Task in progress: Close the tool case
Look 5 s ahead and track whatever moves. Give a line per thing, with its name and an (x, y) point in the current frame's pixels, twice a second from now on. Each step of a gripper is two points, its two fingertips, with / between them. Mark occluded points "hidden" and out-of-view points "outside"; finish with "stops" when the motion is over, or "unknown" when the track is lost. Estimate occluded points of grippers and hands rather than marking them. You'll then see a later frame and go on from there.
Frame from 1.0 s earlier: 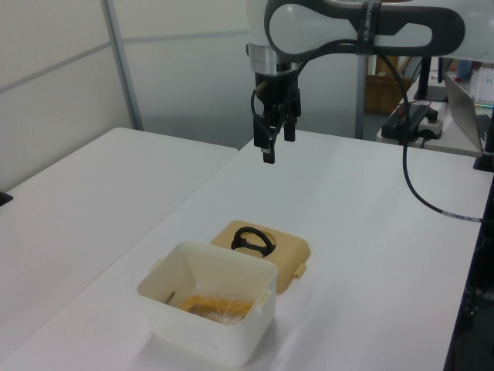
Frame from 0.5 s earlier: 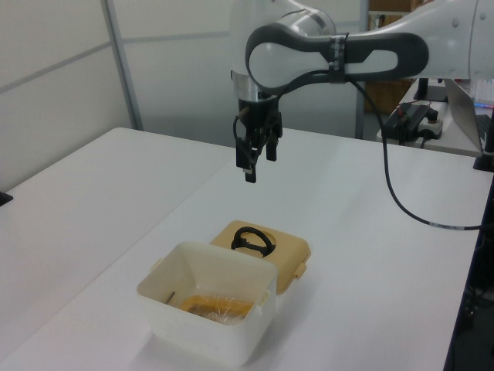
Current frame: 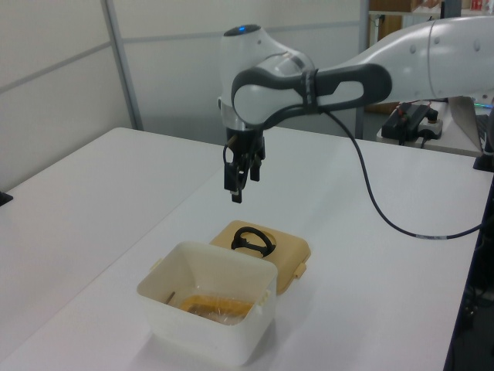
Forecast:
tan lid with black handle: (255, 257) (255, 257) (255, 257) (255, 257) (253, 254) (248, 226) (258, 197) (249, 208) (227, 244) (223, 265) (213, 273)
gripper: (254, 182)/(237, 202) (253, 201)/(237, 221) (267, 218)/(252, 238) (261, 225)/(251, 239) (252, 236)/(250, 238) (245, 217)/(243, 219) (264, 168)/(262, 170) (247, 185)/(244, 187) (224, 219)/(221, 221) (220, 236)/(217, 239) (208, 247)/(206, 250)

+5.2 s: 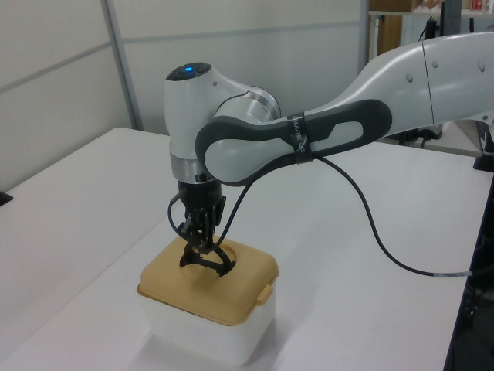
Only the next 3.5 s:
gripper: (207, 248)/(204, 251) (211, 246)/(196, 263) (225, 205)/(199, 228) (267, 152)/(245, 173) (288, 142)/(265, 162) (297, 141)/(274, 161) stops

